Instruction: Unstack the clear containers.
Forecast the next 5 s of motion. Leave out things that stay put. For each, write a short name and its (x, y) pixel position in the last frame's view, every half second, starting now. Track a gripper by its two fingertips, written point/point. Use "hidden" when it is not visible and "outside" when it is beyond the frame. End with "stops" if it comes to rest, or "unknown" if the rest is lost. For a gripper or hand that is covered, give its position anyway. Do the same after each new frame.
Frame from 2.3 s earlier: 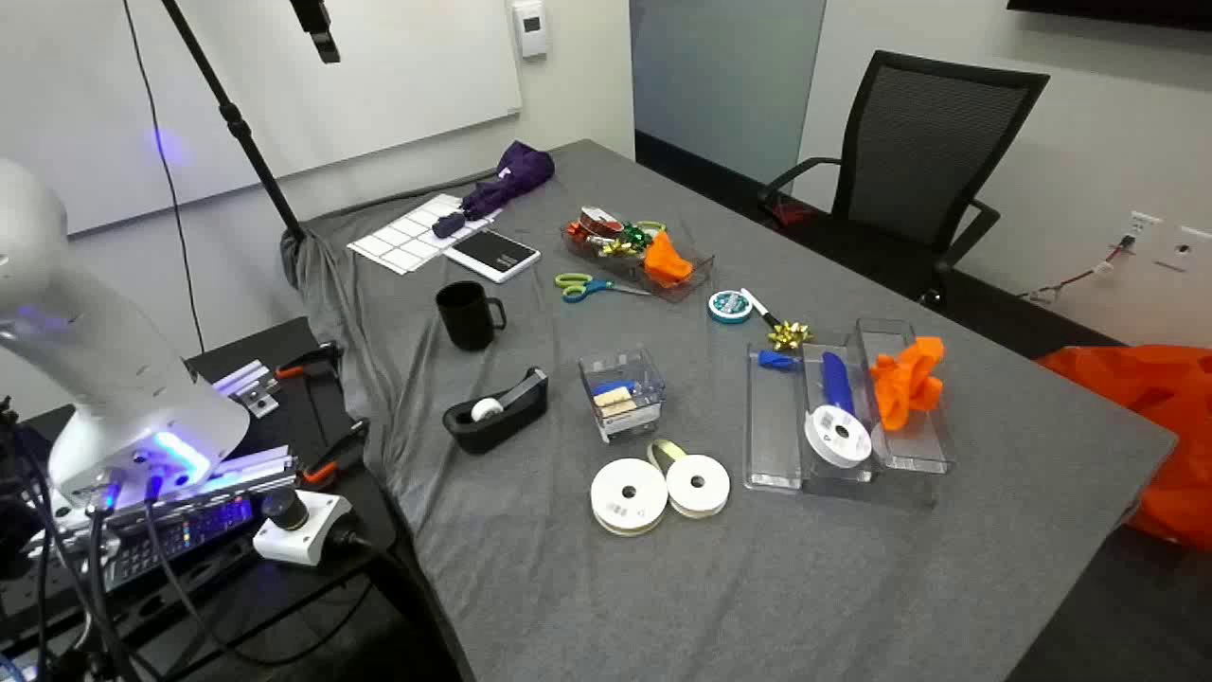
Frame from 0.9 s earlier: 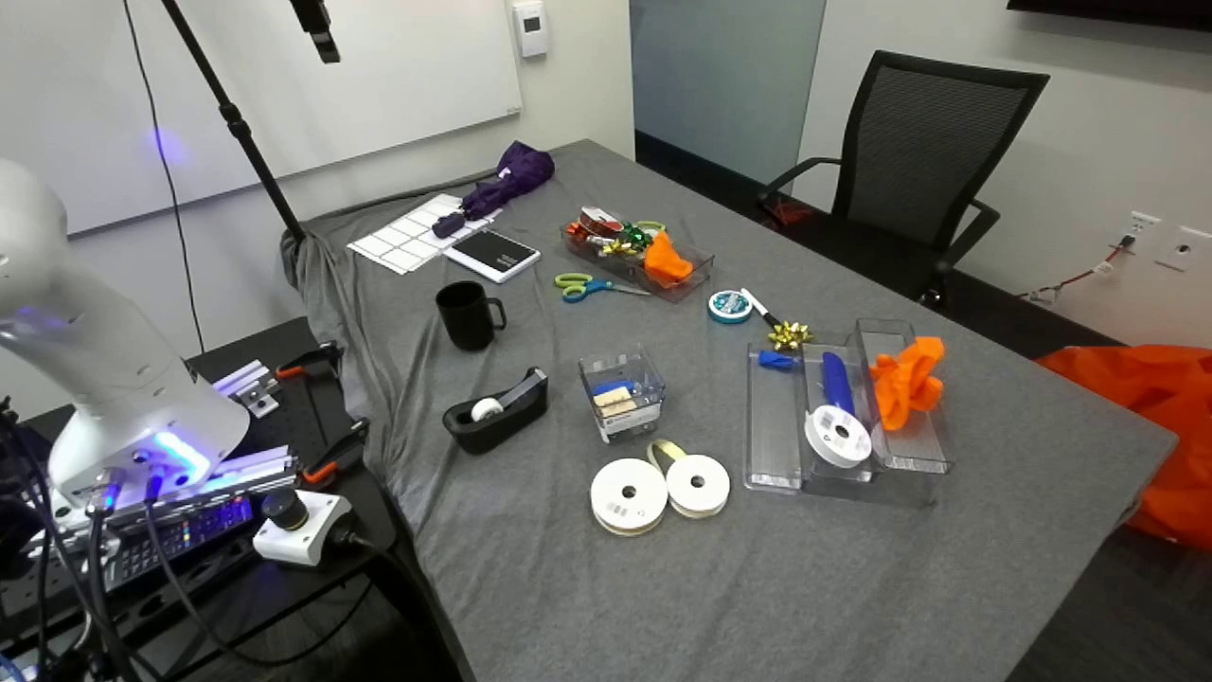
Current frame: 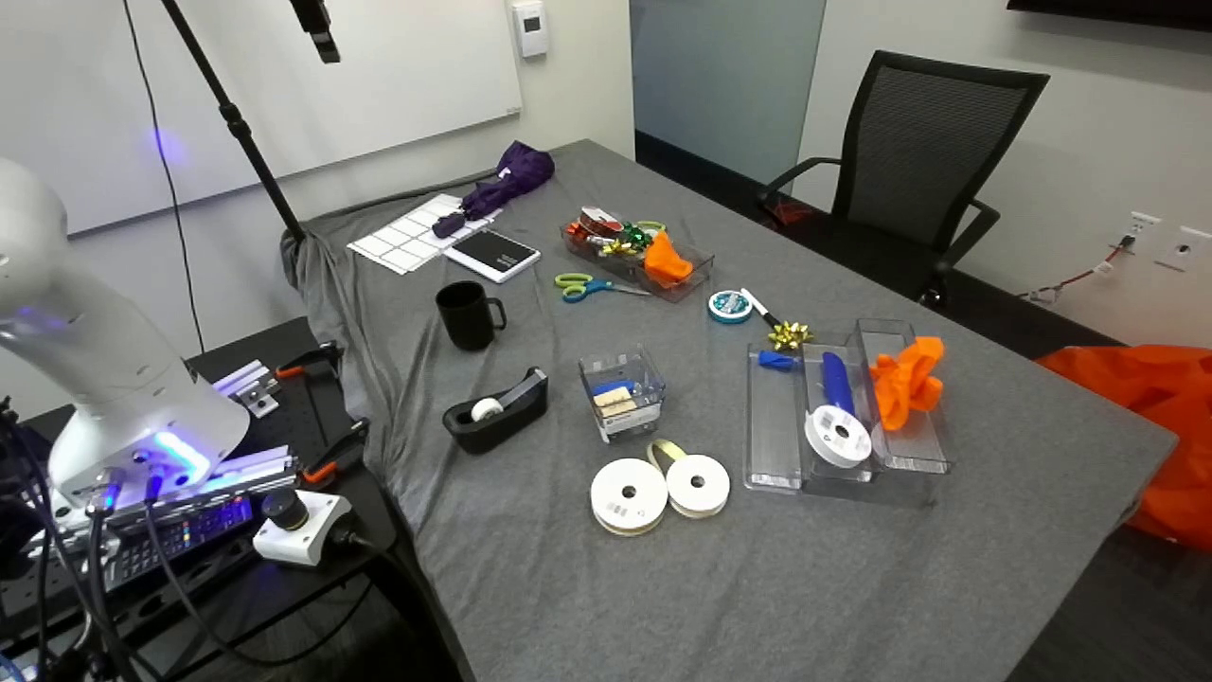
gripper: (335, 56)/(325, 24) (335, 56)/(325, 24) (335, 56)/(325, 24) (335, 56)/(325, 24) (335, 56)/(325, 24) (341, 58)/(331, 25) (418, 96)/(411, 62) (479, 158)/(467, 125) (506, 161)/(488, 130) (508, 162)/(489, 132) (559, 241)/(533, 204)

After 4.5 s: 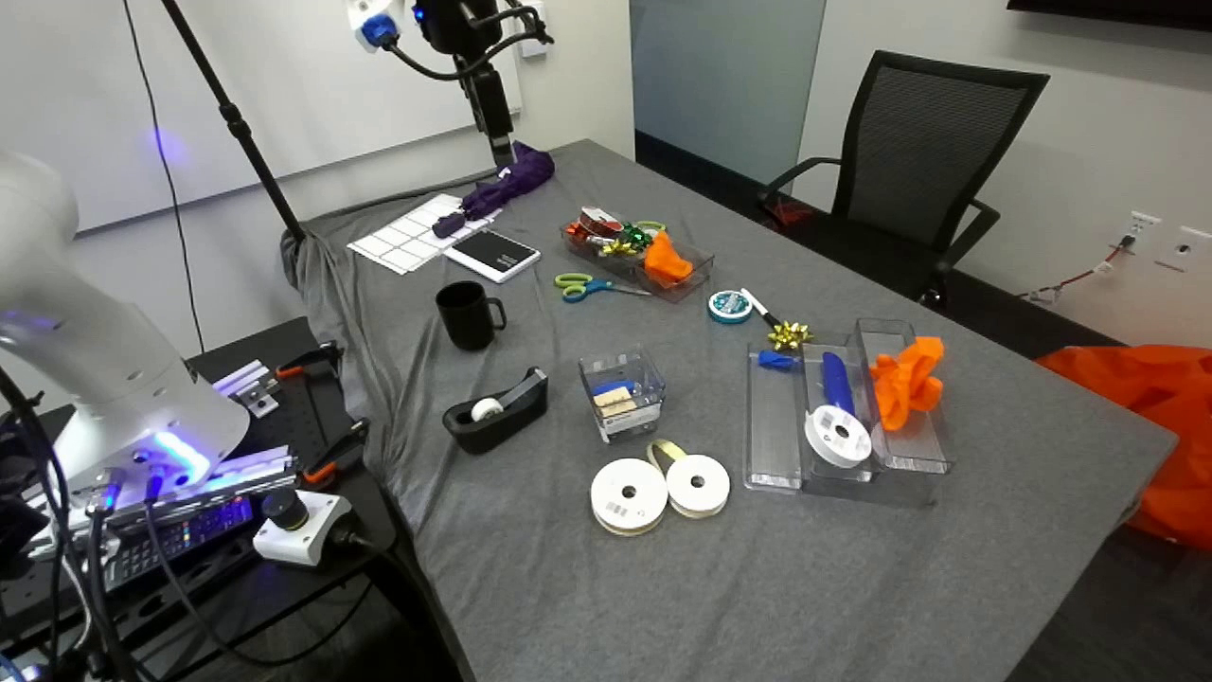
gripper: (507, 161)/(488, 131) (555, 234)/(530, 198) (598, 313)/(572, 275) (618, 344)/(592, 308) (624, 361)/(602, 323) (621, 368)/(604, 329) (619, 368)/(605, 334) (616, 361)/(610, 347) (617, 359)/(613, 351) (628, 368)/(615, 345) (616, 370)/(613, 365)

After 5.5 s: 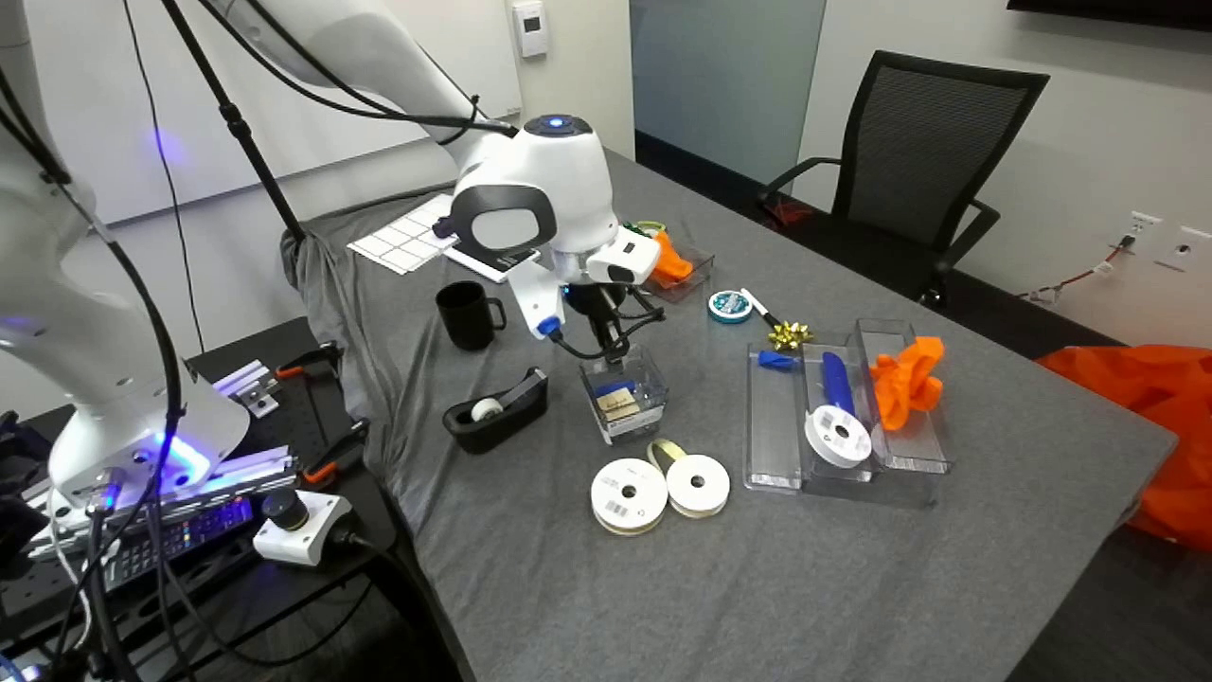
clear container with blue and tan items: (623, 386) (637, 389) (646, 388) (648, 386) (648, 386) (648, 386) (646, 385) (645, 378) (644, 367) (631, 329) (595, 281)
gripper: (616, 368)/(615, 366) (628, 357)/(626, 354) (631, 350)/(631, 350) (633, 358)/(620, 344) (636, 360)/(608, 333) (633, 367)/(604, 339) (626, 366)/(611, 351) (621, 359)/(619, 358) (623, 348)/(622, 347) (620, 310)/(618, 309) (572, 243)/(571, 241)

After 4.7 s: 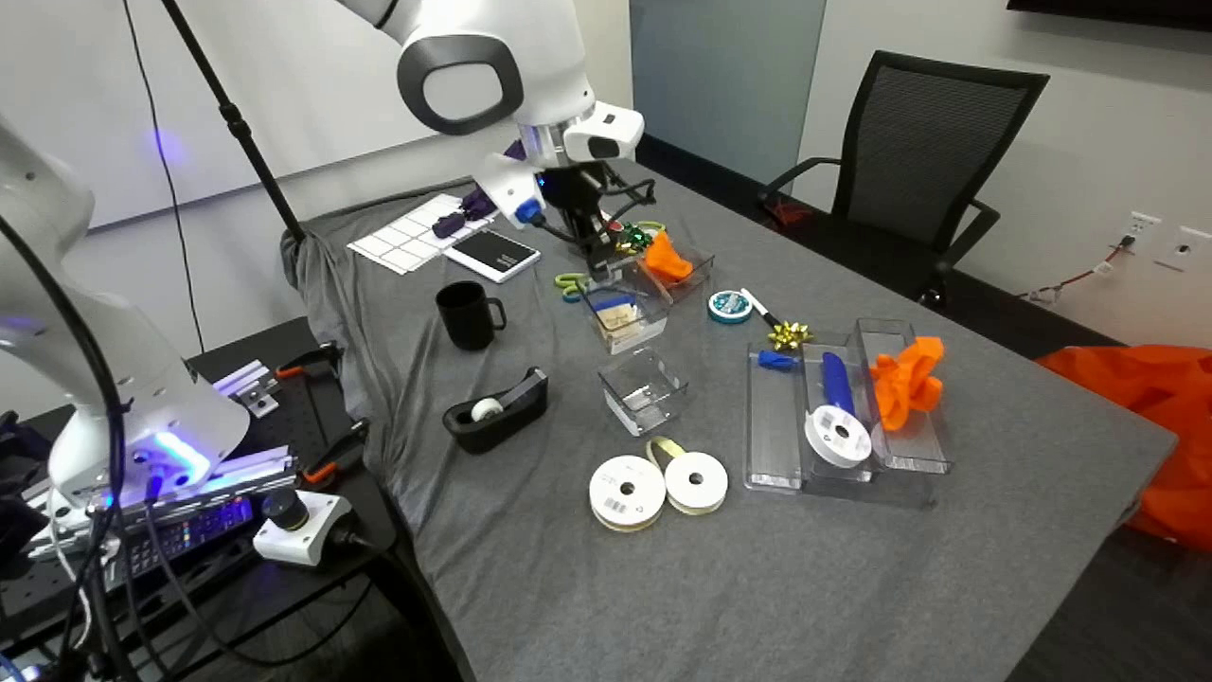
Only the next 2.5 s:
clear container with blue and tan items: (623, 307) (574, 263) (576, 292) (600, 327) (602, 352) (600, 354)
gripper: (602, 278)/(601, 277) (555, 229)/(553, 228) (558, 266)/(557, 265) (581, 305)/(579, 304) (595, 322)/(583, 314) (605, 307)/(575, 288)

